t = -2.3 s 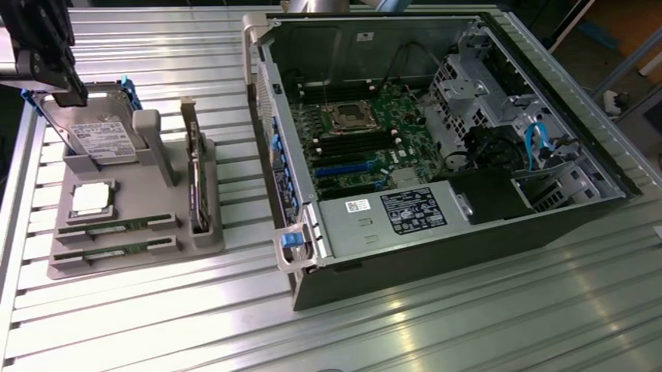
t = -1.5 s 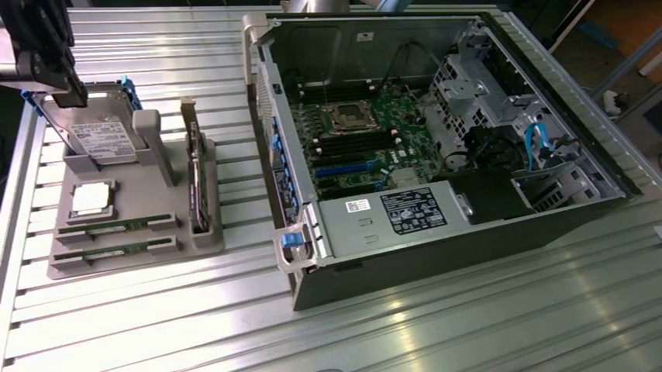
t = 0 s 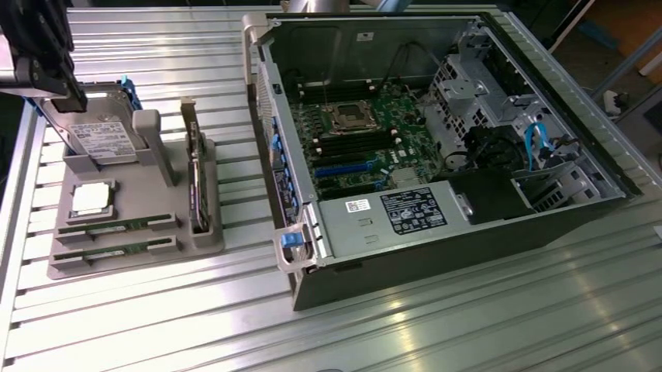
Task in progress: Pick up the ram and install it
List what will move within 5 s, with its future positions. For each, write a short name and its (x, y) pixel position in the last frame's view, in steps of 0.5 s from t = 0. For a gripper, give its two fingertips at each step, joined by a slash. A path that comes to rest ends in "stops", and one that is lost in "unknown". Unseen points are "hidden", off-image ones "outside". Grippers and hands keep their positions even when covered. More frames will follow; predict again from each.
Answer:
gripper: (76, 105)/(76, 105) (75, 108)/(75, 108) (75, 112)/(75, 113) (74, 117)/(74, 117) (73, 121)/(73, 122) (73, 125)/(73, 125) (72, 127)/(72, 128) (72, 127)/(72, 128) (73, 128)/(73, 128) (74, 132)/(74, 132) (75, 136)/(75, 136)

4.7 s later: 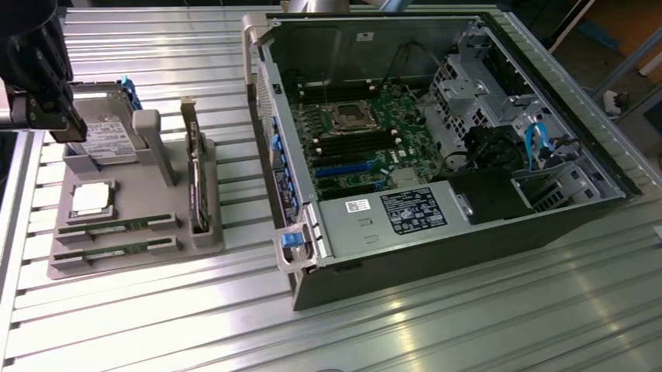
gripper: (75, 133)/(75, 133) (76, 138)/(76, 139) (78, 145)/(78, 145) (82, 155)/(82, 156) (84, 162)/(84, 163) (87, 169)/(87, 170) (89, 176)/(89, 176) (91, 181)/(91, 181) (93, 183)/(92, 184) stops

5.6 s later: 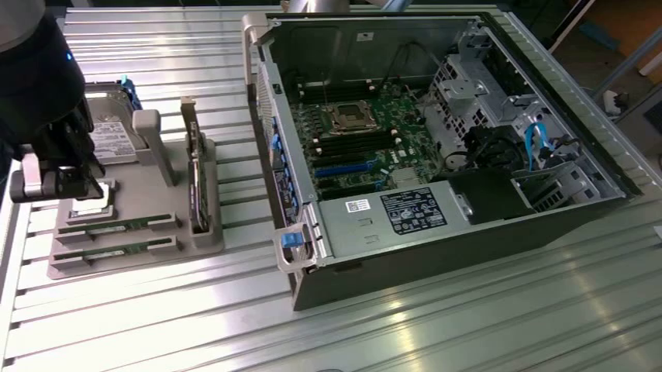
gripper: (94, 176)/(92, 193) (97, 182)/(96, 199) (100, 188)/(99, 206) (104, 194)/(102, 211) (107, 199)/(105, 216) (110, 206)/(109, 223) (114, 214)/(113, 230) (117, 219)/(116, 236) (119, 224)/(118, 241) (122, 230)/(121, 246) (124, 234)/(124, 251)

